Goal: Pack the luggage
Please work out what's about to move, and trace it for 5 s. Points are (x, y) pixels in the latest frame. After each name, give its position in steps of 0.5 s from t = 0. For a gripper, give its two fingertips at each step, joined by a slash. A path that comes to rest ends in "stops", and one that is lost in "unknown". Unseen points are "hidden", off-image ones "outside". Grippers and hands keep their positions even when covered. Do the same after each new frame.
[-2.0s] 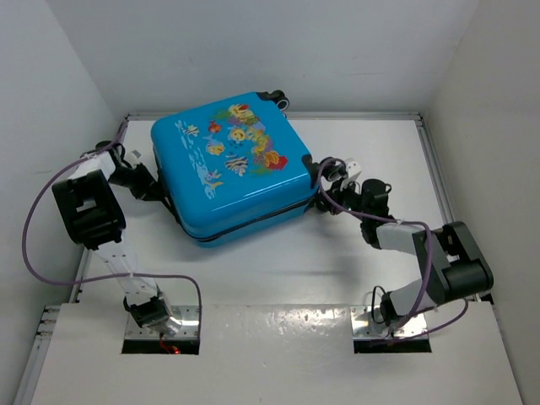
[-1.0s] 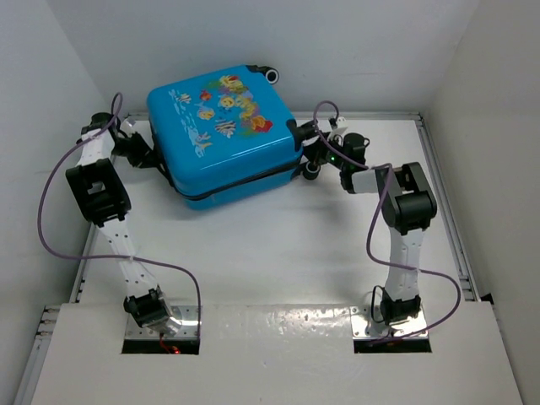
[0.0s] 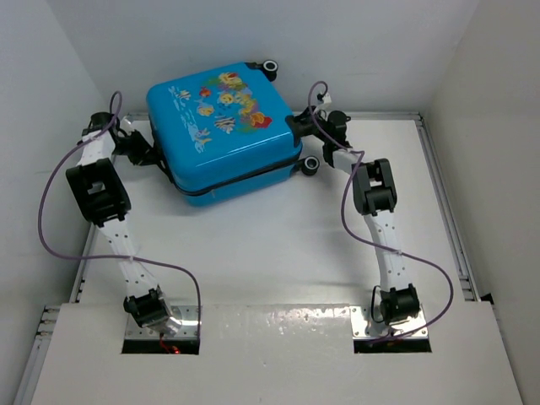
blue suitcase with fish print: (224, 133) (226, 133) (232, 141) (247, 160) (256, 167) (256, 167) (256, 167) (253, 166) stops
robot's left gripper: (162, 160)/(164, 159) (159, 164)/(170, 153) (162, 174)/(175, 164) (186, 146)/(195, 137) (120, 106)/(124, 93) (152, 214)/(158, 203) (183, 232)/(188, 221) (189, 204)/(194, 196) (175, 195)/(187, 179) (149, 189)/(170, 178) (146, 191)/(168, 180)
robot's right gripper: (285, 120)/(285, 120) (289, 134)/(295, 136) (297, 168)/(297, 168) (294, 236)/(296, 236) (325, 230)/(330, 227) (380, 170)/(388, 172) (345, 153)/(350, 156) (333, 167)/(338, 170) (349, 185)/(360, 189) (346, 168)/(368, 161) (321, 196)/(341, 184)

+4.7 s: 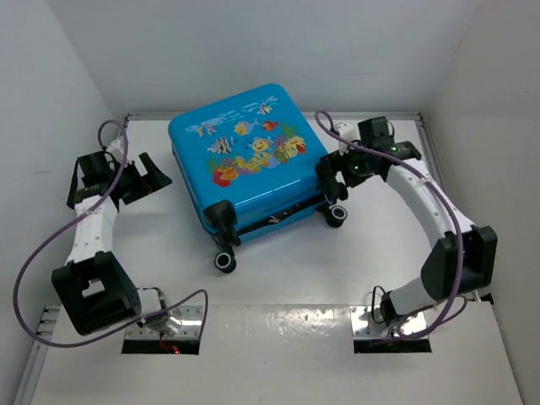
robot's left gripper: (147, 190)/(169, 179) (144, 193)/(166, 182) (144, 196)/(166, 183) (145, 197)/(166, 185) (145, 200)/(166, 187) (144, 201)/(166, 188) (145, 203)/(166, 190) (145, 204)/(167, 191) (144, 205)/(165, 190) stops
robot's right gripper: (324, 190)/(345, 179) (326, 191)/(337, 184) (330, 177)/(341, 170) (333, 184)/(344, 178) (336, 176)/(347, 171) (335, 179)/(345, 174) (336, 174)/(347, 169) (336, 167)/(357, 160) (348, 177)/(354, 176) (298, 225)/(299, 224) (278, 220)/(279, 219)

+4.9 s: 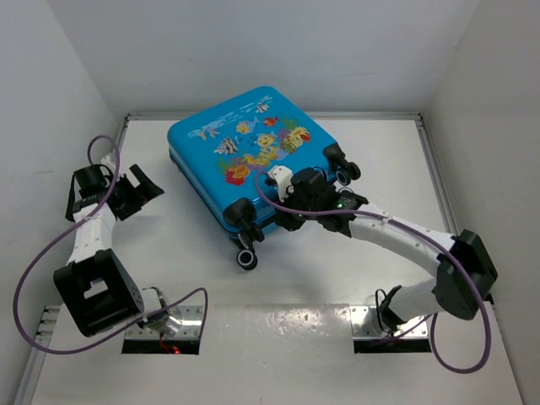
blue suitcase with fish print: (254, 163) (254, 163) (254, 163) (254, 163) (254, 163) (254, 163) (254, 163) (253, 162) (245, 154) (239, 147) (236, 145)
robot's left gripper: (141, 205)/(161, 190) (137, 207)/(158, 191) (139, 207)/(160, 192) (141, 200)/(162, 188) (144, 205)/(165, 193) (143, 206)/(164, 193) (157, 195)/(182, 190) (191, 202)/(217, 200) (178, 183)/(199, 171) (203, 199)/(227, 192) (209, 211)/(234, 199)
robot's right gripper: (277, 220)/(278, 218) (306, 214)/(308, 212) (311, 215)/(327, 206) (288, 220)/(303, 210) (285, 217)/(297, 209) (291, 211)/(291, 211) (294, 210)/(294, 210) (291, 209)/(291, 209) (278, 197)/(278, 197) (268, 192)/(268, 192) (266, 191)/(266, 191)

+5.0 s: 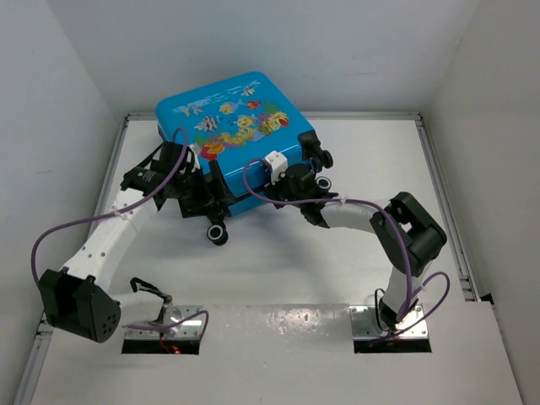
blue suitcase with fish print: (236, 145) (237, 145) (237, 145) (231, 142) (225, 138) (219, 134) (215, 132) stops
robot's left gripper: (209, 211)/(234, 199) (216, 205)/(226, 198) (209, 203)/(221, 195) (195, 199)/(205, 190) (178, 191)/(187, 182) (168, 186)/(179, 178) (160, 183)/(172, 176) (157, 178)/(169, 173) (149, 167)/(173, 166) (86, 130)/(107, 118) (145, 146)/(160, 137)
robot's right gripper: (266, 191)/(266, 191) (265, 191)/(265, 191) (268, 191)/(268, 191) (299, 183)/(299, 183) (310, 167)/(310, 167) (304, 152)/(304, 152) (292, 125)/(292, 125) (282, 111)/(283, 111) (303, 129)/(312, 130) (295, 142)/(300, 147) (303, 136)/(306, 138)

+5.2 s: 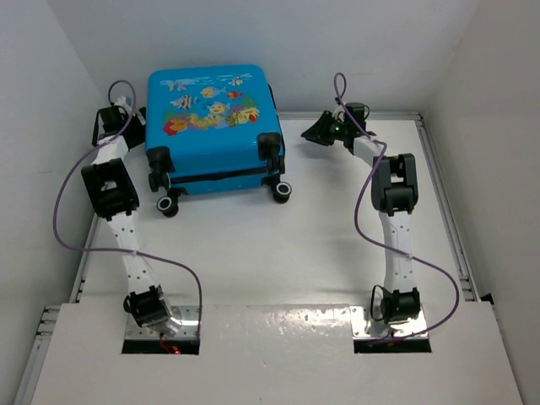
blue suitcase with fish print: (215, 132) (254, 132) (268, 136) (260, 136) (257, 138) (257, 138) (257, 138) (259, 140) (263, 169) (273, 170) (274, 170)
robot's left gripper: (147, 137)/(164, 129) (192, 130)/(207, 131) (165, 133)/(182, 124) (149, 176)/(166, 161) (204, 200)/(223, 200) (248, 178)/(271, 193) (256, 193)/(276, 204) (260, 201)/(272, 210) (222, 228)/(227, 243) (225, 228)/(230, 242) (232, 228)/(238, 239)
robot's right gripper: (304, 135)/(307, 137) (317, 155)/(317, 156) (308, 201)/(308, 201) (249, 236)/(249, 236) (316, 191)/(318, 190) (358, 186)/(360, 186) (363, 186)/(366, 186) (369, 185)/(372, 185) (380, 178)/(383, 179) (356, 201)/(360, 200) (317, 225)/(322, 223)

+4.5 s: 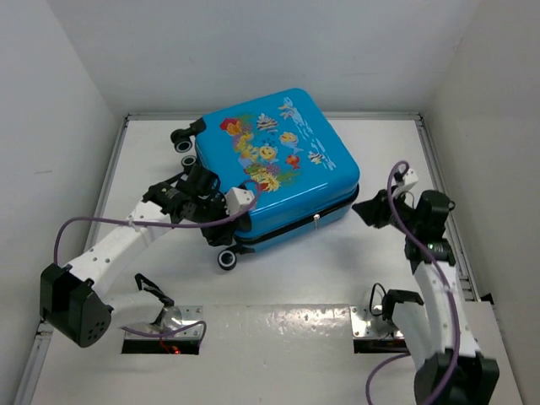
blue suitcase with fish print: (273, 170) (274, 170) (274, 169) (275, 168) (275, 168) (273, 165) (274, 161) (267, 150) (255, 138) (238, 134) (219, 138)
robot's left gripper: (227, 228)/(232, 241) (232, 228)/(238, 239) (234, 228)/(240, 239) (234, 227)/(241, 238) (233, 226)/(240, 237) (225, 219)/(232, 229) (213, 208)/(221, 220) (199, 188)/(207, 202) (185, 167)/(194, 182) (162, 156)/(169, 172) (142, 162)/(148, 177)
robot's right gripper: (353, 205)/(357, 203) (317, 225)/(322, 223) (319, 221)/(327, 218) (319, 217)/(320, 217) (328, 218)/(329, 217) (340, 211)/(341, 211) (354, 201)/(355, 201) (359, 172)/(359, 172) (349, 148)/(350, 149) (360, 155)/(364, 154) (310, 175)/(313, 169)

